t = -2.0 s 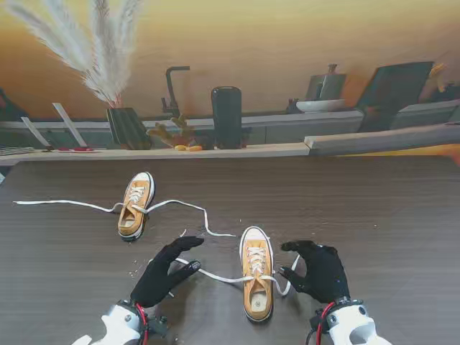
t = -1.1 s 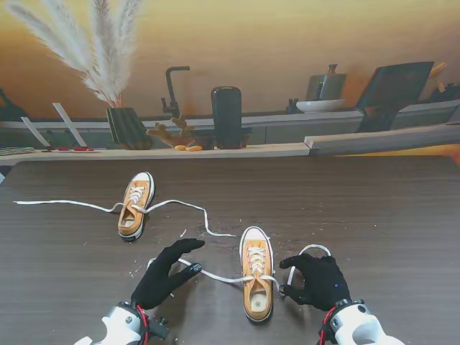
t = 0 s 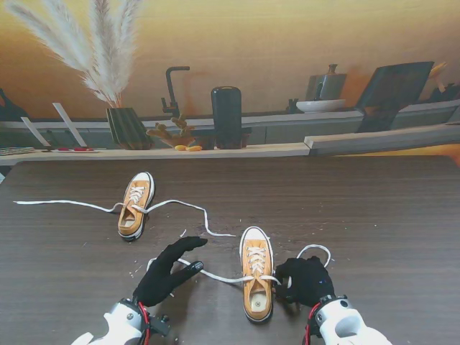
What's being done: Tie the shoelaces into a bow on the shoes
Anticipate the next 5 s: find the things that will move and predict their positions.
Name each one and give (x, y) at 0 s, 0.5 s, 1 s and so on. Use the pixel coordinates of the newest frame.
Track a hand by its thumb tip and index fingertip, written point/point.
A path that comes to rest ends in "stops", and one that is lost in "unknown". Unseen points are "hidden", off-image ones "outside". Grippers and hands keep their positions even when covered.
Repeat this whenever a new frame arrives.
white shoelace: (253, 269) (252, 267) (250, 268) (248, 268) (246, 269) (244, 269) stops
left: (201, 265)/(206, 241) (201, 266)/(206, 241) (201, 267)/(206, 243) (202, 271)/(206, 244) (208, 282)/(208, 247) (222, 295)/(218, 259) (232, 294)/(228, 266) (233, 289)/(230, 272) (234, 287)/(234, 274) (233, 276)/(231, 267) (234, 268)/(225, 263)
right: (277, 287)/(277, 276) (274, 276)/(277, 269) (268, 271)/(273, 265) (271, 270)/(275, 263) (273, 269)/(277, 261) (274, 268)/(278, 260) (273, 269)/(276, 262) (275, 269)/(278, 263) stops

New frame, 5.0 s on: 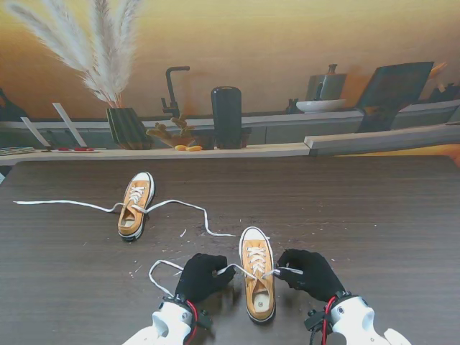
white shoelace: (241, 268) (243, 269) (243, 268) (246, 265) (250, 264) (257, 266) (259, 268) (258, 270) stops
left: (234, 268)/(225, 263) (234, 265)/(221, 262) (224, 253)/(209, 252) (222, 246)/(214, 240) (230, 250)/(228, 235) (252, 266)/(250, 241) (269, 274)/(263, 247) (268, 270)/(265, 248) (266, 269)/(265, 249) (263, 263)/(266, 249) (265, 255)/(263, 250)
right: (275, 272)/(278, 265) (273, 274)/(276, 268) (273, 272)/(276, 265) (272, 259)/(275, 253) (269, 250)/(272, 244) (262, 249)/(266, 242) (258, 253)/(261, 244) (255, 261)/(258, 252) (253, 264)/(256, 254) (256, 272)/(261, 262) (267, 281)/(271, 274)

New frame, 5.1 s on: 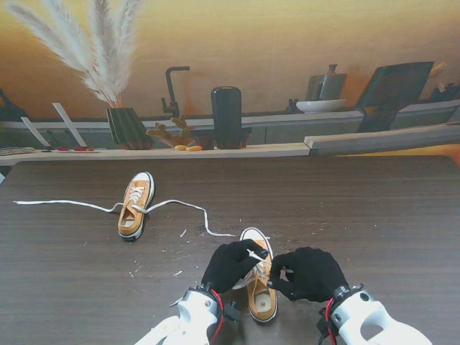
white shoelace: (256, 270) (255, 267) (257, 262) (258, 261) (256, 261) (255, 262) (254, 262) (253, 260) (253, 258) (252, 257) (250, 253)
left: (266, 253)/(262, 250) (259, 254)/(259, 249) (263, 252)/(258, 249) (261, 254)/(257, 251) (242, 247)/(237, 244) (235, 243)/(230, 239) (234, 242)/(228, 238) (232, 241)/(227, 237) (231, 241)/(225, 237) (234, 231)/(228, 226) (244, 209)/(238, 204)
right: (269, 283)/(273, 276) (267, 274)/(262, 256) (265, 267)/(264, 229) (261, 266)/(257, 224) (260, 267)/(263, 227) (261, 267)/(263, 233) (263, 264)/(264, 234) (262, 257)/(266, 227) (261, 251)/(268, 221) (261, 245)/(264, 226) (260, 242)/(256, 231)

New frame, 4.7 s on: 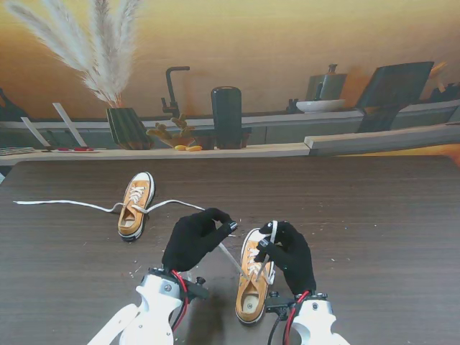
white shoelace: (252, 257) (250, 250) (249, 244) (253, 241) (256, 244) (257, 249) (256, 253) stops
left: (236, 225)/(230, 221) (250, 197)/(245, 192) (268, 174)/(263, 167) (294, 168)/(289, 159) (309, 177)/(309, 166) (318, 187)/(321, 168) (270, 189)/(274, 166) (212, 203)/(216, 187) (221, 247)/(231, 225) (232, 253)/(242, 229) (243, 259)/(252, 234)
right: (262, 243)/(261, 230) (258, 242)/(252, 232) (252, 245)/(245, 234) (237, 260)/(242, 238) (234, 266)/(240, 247) (233, 270)/(238, 252) (235, 266)/(240, 252) (236, 257)/(241, 247) (236, 254)/(241, 246) (234, 256)/(239, 247) (232, 257)/(237, 249)

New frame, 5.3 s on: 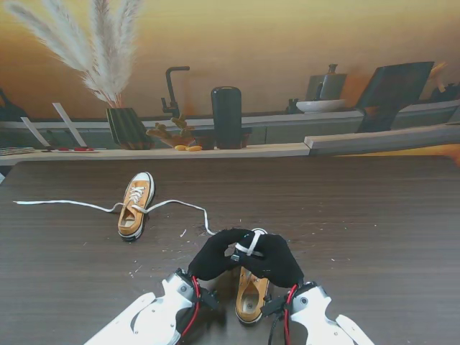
white shoelace: (254, 254) (250, 250) (245, 249) (245, 254) (247, 262) (251, 266) (249, 267) stops
left: (243, 257)/(252, 234) (230, 238)/(236, 230) (219, 240)/(221, 233) (223, 263)/(222, 253) (235, 289)/(236, 276) (247, 311)/(247, 289) (238, 309)/(239, 282) (224, 295)/(224, 265) (235, 285)/(236, 250) (241, 286)/(241, 253) (251, 290)/(244, 260)
right: (232, 257)/(237, 249) (236, 249)/(234, 245) (238, 241)/(230, 243) (238, 239)/(230, 240) (239, 240)/(231, 241) (239, 241)/(232, 240) (239, 241)/(232, 240) (241, 241)/(234, 240) (240, 245)/(234, 244) (238, 247)/(231, 246) (236, 249)/(230, 247)

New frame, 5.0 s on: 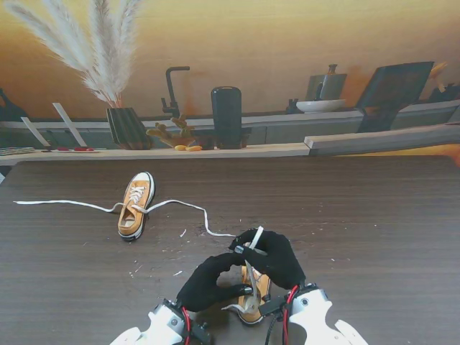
white shoelace: (250, 270) (250, 271) (249, 271) (247, 271) (246, 267) (245, 267) (246, 265) (245, 262) (243, 258) (241, 255) (239, 252)
left: (251, 290)/(244, 260) (250, 290)/(244, 269) (248, 289)/(243, 274) (244, 283)/(239, 275) (241, 276)/(236, 274) (241, 276)/(238, 270) (232, 274)/(236, 263) (225, 272)/(234, 249) (219, 263)/(225, 245) (214, 254)/(216, 241) (208, 245)/(208, 236)

